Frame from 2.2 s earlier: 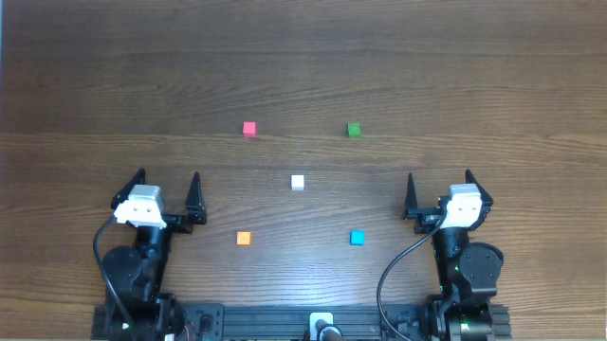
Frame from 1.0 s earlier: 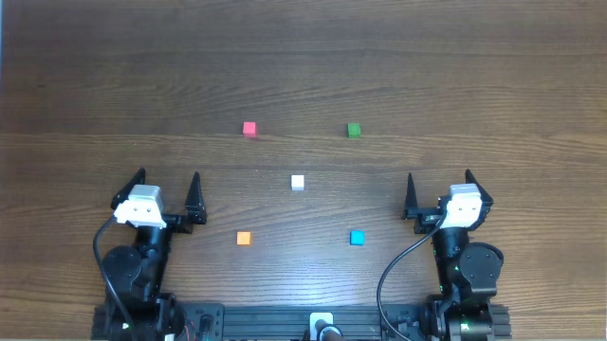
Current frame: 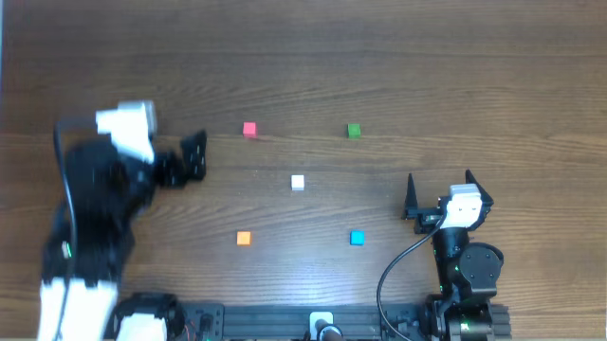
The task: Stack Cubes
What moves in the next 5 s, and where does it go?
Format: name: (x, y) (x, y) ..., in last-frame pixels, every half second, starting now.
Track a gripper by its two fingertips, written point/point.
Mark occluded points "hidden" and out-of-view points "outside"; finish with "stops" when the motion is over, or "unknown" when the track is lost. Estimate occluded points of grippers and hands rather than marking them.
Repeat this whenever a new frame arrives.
robot's left gripper: (155, 132)/(204, 130) (226, 115)/(269, 115) (230, 135)/(270, 135) (236, 134)/(266, 133) (240, 135)/(262, 135) (247, 135)/(256, 134) (263, 139)/(272, 139) (299, 179)/(310, 178) (298, 181)/(308, 180) (295, 182)/(305, 181) (293, 181)/(303, 181)

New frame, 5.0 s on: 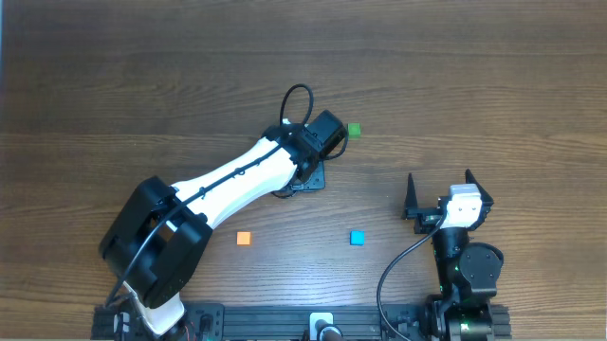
robot's left gripper: (293, 181)/(303, 181) (293, 182)/(303, 181) (294, 182)/(303, 181) (293, 183)/(304, 182) (278, 183)/(320, 179) (264, 174)/(313, 169) (225, 237)/(270, 231) (226, 239)/(269, 235) (228, 238)/(271, 235) (230, 238)/(268, 236) (240, 238)/(258, 237)

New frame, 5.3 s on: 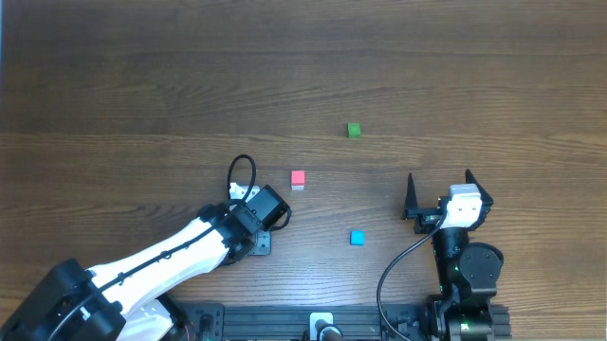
robot's left gripper: (244, 238)/(255, 238) (253, 228)/(263, 227) (289, 173)/(299, 172) (293, 177)/(303, 176) (294, 176)/(304, 175) (295, 177)/(305, 177) (295, 177)/(305, 177) (293, 178)/(303, 177) (292, 177)/(302, 177) (290, 177)/(304, 176) (277, 173)/(321, 169)

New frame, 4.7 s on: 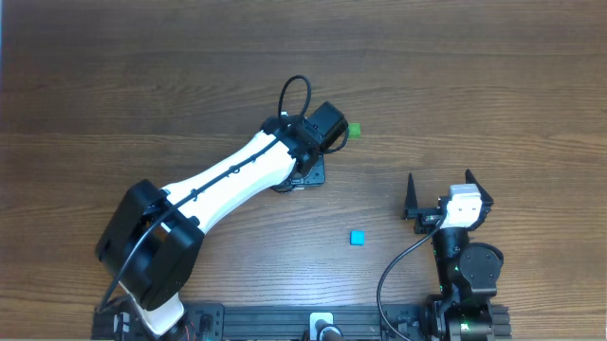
robot's left gripper: (289, 177)/(305, 176) (270, 149)/(318, 142) (126, 103)/(174, 78) (119, 162)/(164, 147) (136, 173)/(184, 167) stops
robot's right gripper: (412, 175)/(464, 172) (412, 175)/(464, 172) (412, 175)/(464, 172) (412, 175)/(464, 172) (412, 175)/(464, 172) (412, 175)/(464, 172) (412, 175)/(464, 172) (412, 175)/(464, 172) (410, 170)/(463, 162) (417, 161)/(478, 143) (360, 108)/(409, 96)

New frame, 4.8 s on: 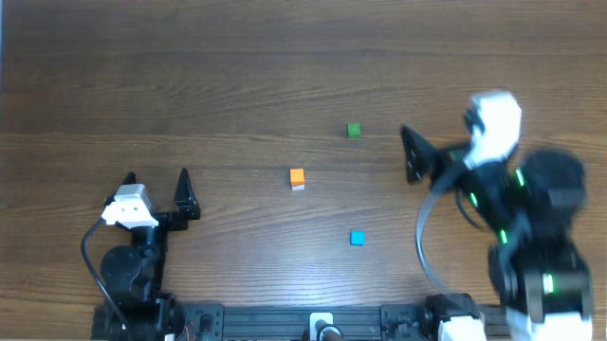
robot's right gripper: (398, 122)/(454, 106) (325, 124)/(369, 117) (337, 138)/(379, 139) (342, 123)/(384, 127) (342, 127)/(383, 127) (336, 133)/(373, 131) (340, 134)/(365, 133) (342, 136)/(360, 135) (344, 135)/(357, 134) (347, 134)/(353, 133) (336, 140)/(342, 139)

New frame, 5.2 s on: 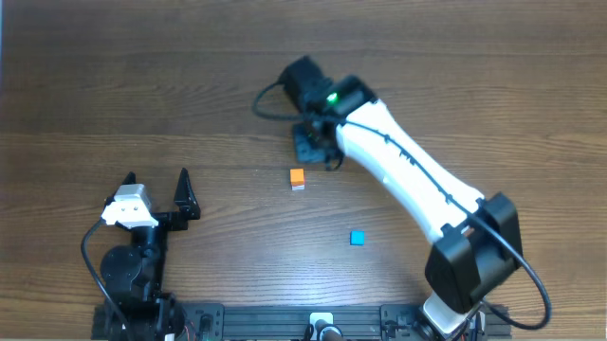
robot's right gripper: (315, 151)/(322, 150) (288, 175)/(295, 174) (293, 175)/(300, 175) (294, 176)/(301, 175) (294, 173)/(301, 173) (294, 173)/(301, 173) (294, 173)/(301, 173) (294, 173)/(301, 173) (291, 174)/(302, 173) (275, 176)/(319, 173) (277, 193)/(326, 184)

